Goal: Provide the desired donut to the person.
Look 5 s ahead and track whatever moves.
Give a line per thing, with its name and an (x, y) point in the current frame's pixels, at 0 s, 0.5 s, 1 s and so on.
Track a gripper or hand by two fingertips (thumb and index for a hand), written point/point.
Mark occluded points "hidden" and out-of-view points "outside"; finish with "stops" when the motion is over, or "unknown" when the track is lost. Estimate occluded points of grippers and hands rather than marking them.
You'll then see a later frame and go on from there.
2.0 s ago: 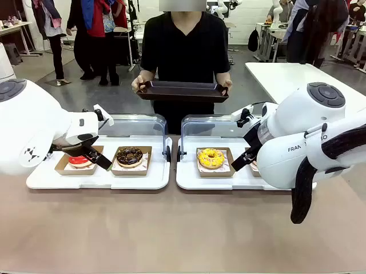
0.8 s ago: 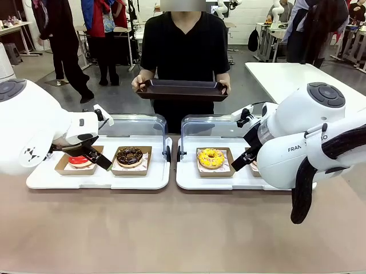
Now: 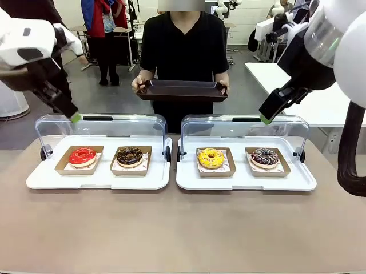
dark serving tray with handles: (182, 91) (181, 90) (180, 90) (180, 89) (180, 88) (180, 87) (181, 86) (184, 85) (182, 83) (177, 83) (176, 84)
hand on the left: (141, 82)/(142, 87) (140, 81)/(142, 86) (139, 81)/(141, 86) (139, 80)/(141, 85) (138, 80)/(140, 85) (138, 78)/(138, 84) (137, 69)/(134, 76) (130, 50)/(125, 56) (133, 93)/(130, 111) (133, 89)/(131, 106) (131, 90)/(129, 107)
hand on the right: (221, 83)/(223, 92) (221, 82)/(223, 91) (221, 81)/(222, 90) (221, 80)/(222, 90) (221, 79)/(222, 89) (220, 79)/(222, 89) (221, 79)/(223, 88) (223, 76)/(225, 85) (220, 73)/(222, 83) (215, 72)/(218, 83) (214, 74)/(217, 85)
robot's left gripper: (77, 121)/(54, 104) (79, 123)/(58, 109) (14, 78)/(27, 84) outside outside stops
robot's right gripper: (293, 104)/(264, 122) (285, 117)/(259, 133) (320, 97)/(318, 98) outside outside outside stops

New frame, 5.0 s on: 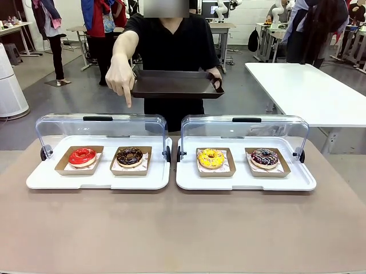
dark serving tray with handles: (176, 84) (177, 85) (179, 85) (181, 86) stops
hand on the left: (131, 90)/(129, 107) (132, 89)/(131, 107) (134, 89)/(132, 107) (136, 89)/(134, 107) stops
hand on the right: (214, 74)/(217, 85) (216, 75)/(218, 86) (218, 76)/(220, 86) (221, 76)/(223, 86) stops
robot's left gripper: outside outside/(7, 76) (81, 151)/(91, 127) (105, 177)/(114, 154) (107, 177)/(115, 155) (106, 177)/(114, 155) (108, 178)/(117, 158) (108, 183)/(118, 163) (107, 182)/(115, 163) (109, 180)/(117, 161) (111, 182)/(119, 163)

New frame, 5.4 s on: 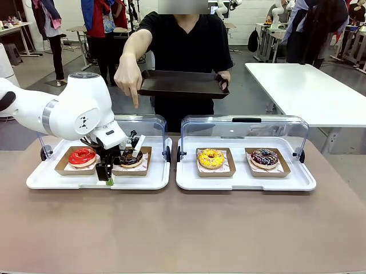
chocolate donut in a paper box: (131, 160) (131, 160) (129, 162) (127, 163) (120, 160) (107, 143) (102, 115) (103, 116) (104, 117) (114, 112) (133, 103)
dark serving tray with handles: (183, 84) (183, 85) (182, 87) (182, 87) (181, 88) (180, 87) (177, 86) (175, 94) (173, 100) stops
hand on the left: (138, 90)/(137, 108) (137, 89)/(134, 107) (139, 77)/(140, 86) (140, 76)/(139, 86) (141, 75)/(138, 86) (141, 76)/(136, 85) (139, 76)/(131, 84) (132, 83)/(124, 92) (128, 88)/(120, 97) (126, 88)/(118, 98) (125, 87)/(118, 98)
hand on the right: (223, 77)/(224, 86) (223, 77)/(224, 87) (224, 79)/(225, 88) (224, 80)/(225, 90) (224, 80)/(225, 90) (223, 78)/(225, 88) (222, 77)/(224, 88) (223, 82)/(227, 95) (224, 87)/(228, 101) stops
robot's left gripper: (112, 183)/(118, 170) (116, 180)/(118, 174) (116, 179)/(117, 176) (117, 176)/(117, 176) (107, 172)/(107, 172) (85, 153)/(85, 153) (82, 128)/(82, 128) (83, 128)/(83, 128) (83, 128)/(83, 128) (84, 127)/(84, 126) (117, 87)/(117, 86)

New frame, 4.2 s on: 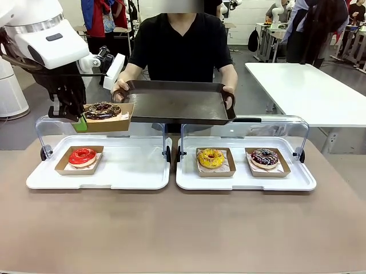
chocolate donut in a paper box: (104, 117) (122, 108) (140, 100) (151, 97) (148, 98) (146, 98) (146, 99) (145, 99) (147, 93) (153, 86) (157, 88)
dark serving tray with handles: (173, 102) (172, 101) (171, 100) (171, 100) (171, 100) (170, 100) (170, 100) (169, 100) (171, 95) (175, 89) (178, 91)
hand on the left: (128, 89)/(119, 99) (126, 88)/(118, 98) (124, 86)/(117, 98) (123, 86)/(117, 98) (123, 86)/(117, 98) (122, 86)/(117, 98) (121, 87)/(116, 98) (121, 88)/(116, 98) (125, 83)/(119, 93) (132, 79)/(127, 88) (139, 83)/(134, 90)
hand on the right: (224, 88)/(228, 103) (223, 88)/(228, 102) (223, 87)/(228, 102) (222, 86)/(227, 101) (222, 86)/(227, 100) (221, 86)/(226, 100) (220, 86)/(225, 100) (219, 86)/(225, 99) (220, 82)/(225, 95) (221, 77)/(225, 88) (219, 79)/(222, 91)
robot's left gripper: (83, 128)/(83, 128) (92, 109)/(92, 109) (126, 90)/(126, 90) (138, 102)/(138, 102) (129, 108)/(137, 94) (131, 107)/(138, 95) (130, 106)/(138, 91) (127, 105)/(135, 90) (68, 125)/(83, 104) (57, 143)/(73, 119) (56, 142)/(71, 118)

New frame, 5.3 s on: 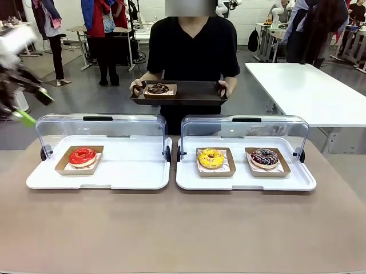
chocolate donut in a paper box: (160, 91) (158, 91) (156, 92) (159, 89) (160, 87) (158, 85) (155, 84) stops
dark serving tray with handles: (179, 93) (177, 93) (175, 94) (179, 91) (180, 89) (178, 87) (176, 86) stops
hand on the left: (141, 85)/(136, 92) (139, 85)/(134, 92) (137, 84)/(133, 92) (133, 80)/(128, 88) (101, 70)/(96, 75) (81, 76)/(76, 87) (75, 87)/(70, 106) (69, 88)/(65, 106) (63, 88)/(60, 106) (62, 89)/(59, 107) (65, 89)/(62, 105)
hand on the right: (220, 82)/(222, 94) (218, 83)/(221, 94) (216, 84)/(220, 94) (219, 82)/(222, 92) (220, 80)/(223, 91) (220, 78)/(222, 89) (218, 76)/(221, 87) stops
robot's left gripper: (32, 124)/(50, 105) outside outside outside outside outside outside outside outside outside/(6, 135) (33, 163)/(53, 145)

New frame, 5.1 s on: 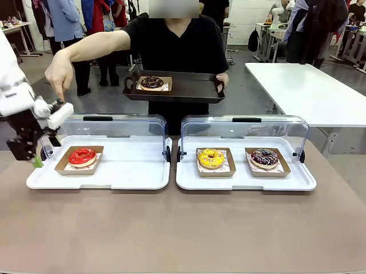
chocolate donut in a paper box: (153, 84) (155, 85) (156, 86) (157, 87) (157, 86) (156, 86) (156, 86) (155, 86) (156, 86) (156, 90) (156, 93)
dark serving tray with handles: (174, 87) (175, 88) (176, 89) (177, 89) (177, 89) (176, 89) (176, 89) (175, 89) (176, 89) (177, 92) (177, 95)
hand on the left: (66, 88)/(63, 104) (68, 87)/(65, 105) (70, 87)/(67, 104) (70, 87)/(67, 104) (70, 87)/(67, 104) (70, 87)/(67, 105) (71, 88)/(69, 106) (70, 88)/(68, 105) (76, 87)/(72, 101) (102, 87)/(97, 96) (130, 84)/(126, 96)
robot's left gripper: (41, 168)/(58, 149) (49, 178)/(65, 159) (49, 179)/(65, 159) (51, 182)/(66, 164) (52, 180)/(66, 163) (54, 182)/(68, 165) (56, 181)/(68, 165) (62, 176)/(63, 175) (61, 177)/(63, 175) (62, 177)/(62, 177) (54, 171)/(54, 171)

